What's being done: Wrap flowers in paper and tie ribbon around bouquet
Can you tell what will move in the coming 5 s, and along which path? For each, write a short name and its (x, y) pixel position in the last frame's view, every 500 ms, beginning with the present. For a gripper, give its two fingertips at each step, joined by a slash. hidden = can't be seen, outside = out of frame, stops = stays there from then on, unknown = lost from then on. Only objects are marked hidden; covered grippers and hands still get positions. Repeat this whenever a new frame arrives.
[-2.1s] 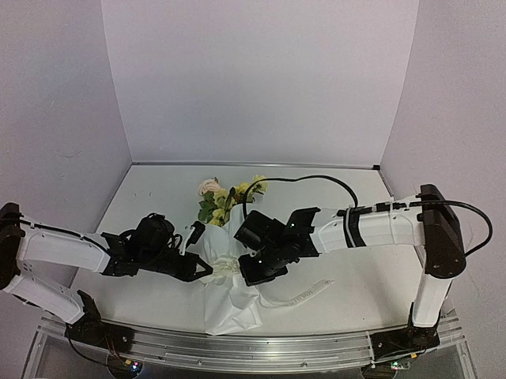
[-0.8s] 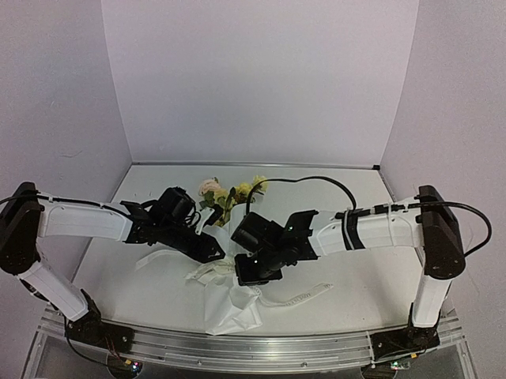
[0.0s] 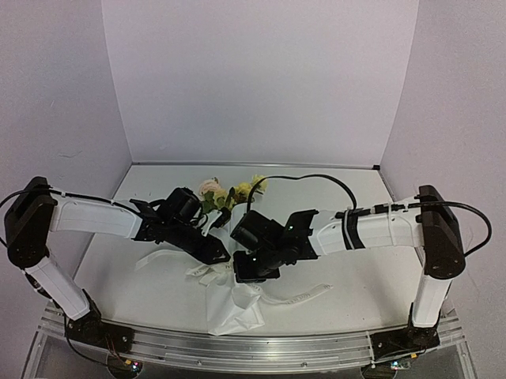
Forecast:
left gripper: (231, 257)/(229, 261) (228, 253)/(226, 257) (226, 256)/(225, 260) (227, 258)/(225, 261) (227, 259)/(225, 263) (227, 262)/(225, 266) (226, 261)/(225, 265) (225, 254)/(223, 258) (224, 245)/(223, 249) (227, 249)/(226, 253) (228, 250)/(226, 254)

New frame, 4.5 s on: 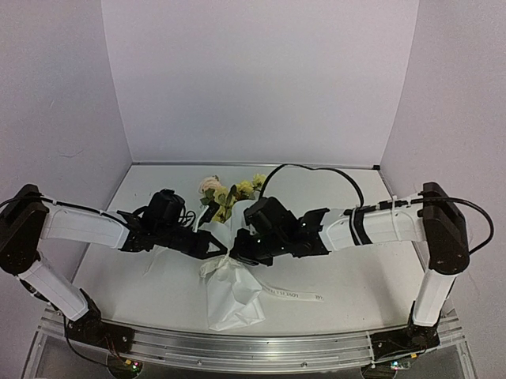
left gripper: (228, 249)/(226, 253) (228, 250)/(226, 254) (228, 251)/(227, 255) (227, 253)/(226, 258) (227, 260)/(225, 264) (226, 265)/(223, 269) (226, 265)/(222, 271) (226, 266)/(221, 272) (227, 261)/(225, 265) (227, 250)/(225, 254) (227, 254)/(225, 258)

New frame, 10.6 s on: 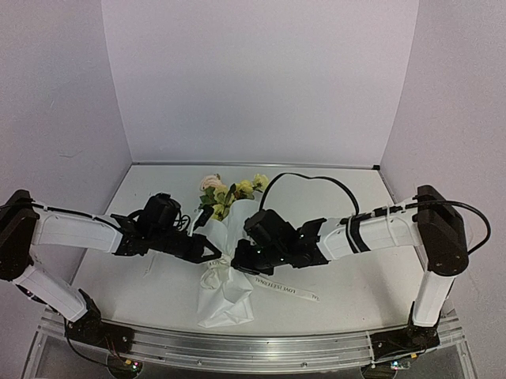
right gripper: (231, 261)/(233, 266) (233, 259)/(235, 265) (236, 256)/(238, 264) (238, 254)/(239, 263) (232, 253)/(233, 262) (216, 261)/(220, 268) (218, 265)/(223, 270) (217, 269)/(222, 272) (219, 268)/(224, 270) (222, 268)/(227, 270) (225, 268)/(229, 271)

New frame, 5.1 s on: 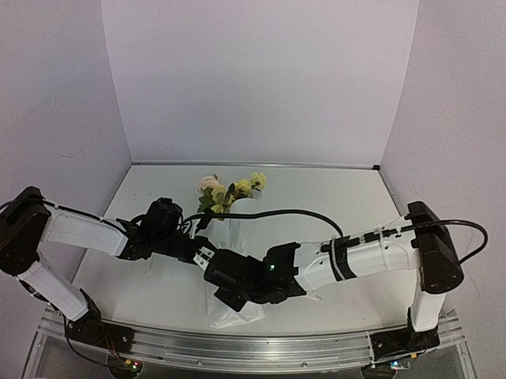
cream printed ribbon: (226, 266) (224, 264) (222, 261) (221, 261) (221, 261) (221, 262) (221, 261) stops
left gripper: (222, 254)/(221, 258) (217, 250)/(215, 254) (211, 246)/(210, 250) (200, 240)/(199, 244) (200, 244)/(199, 248) (207, 251)/(206, 255) (206, 247)/(205, 252) (201, 241)/(201, 246) (197, 237)/(197, 241) (195, 242)/(195, 246) (194, 247)/(193, 251)
right gripper: (225, 268)/(229, 271) (232, 268)/(235, 271) (239, 268)/(241, 272) (245, 271)/(248, 274) (246, 269)/(248, 273) (236, 266)/(239, 269) (232, 262)/(234, 266) (239, 264)/(241, 267) (245, 265)/(247, 268) (242, 264)/(244, 267) (239, 262)/(240, 266)

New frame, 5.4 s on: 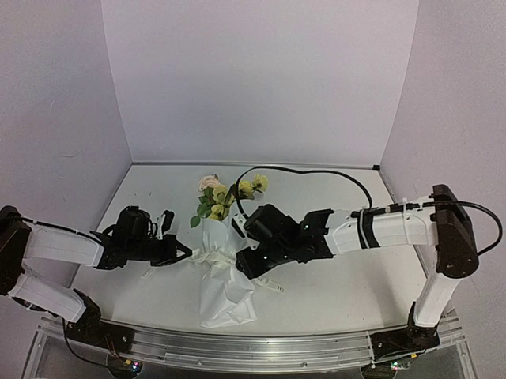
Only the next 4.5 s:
cream printed ribbon: (217, 260) (217, 260) (217, 260) (217, 260) (217, 261) (217, 261) (217, 261) (213, 262) (209, 262) (205, 262)
left gripper: (193, 251)/(192, 255) (193, 250)/(193, 254) (193, 249)/(193, 253) (192, 249)/(192, 253) (191, 250)/(191, 254) (191, 248)/(190, 252) (189, 248)/(188, 253) (187, 246)/(186, 250) (184, 243)/(183, 247) (181, 240)/(180, 244)
right gripper: (236, 261)/(238, 265) (235, 262)/(237, 266) (234, 261)/(236, 265) (234, 258)/(236, 262) (239, 255)/(241, 259) (242, 254)/(245, 258) (244, 253)/(246, 257) (242, 257)/(245, 261) (239, 262)/(242, 266) (237, 267)/(239, 271)

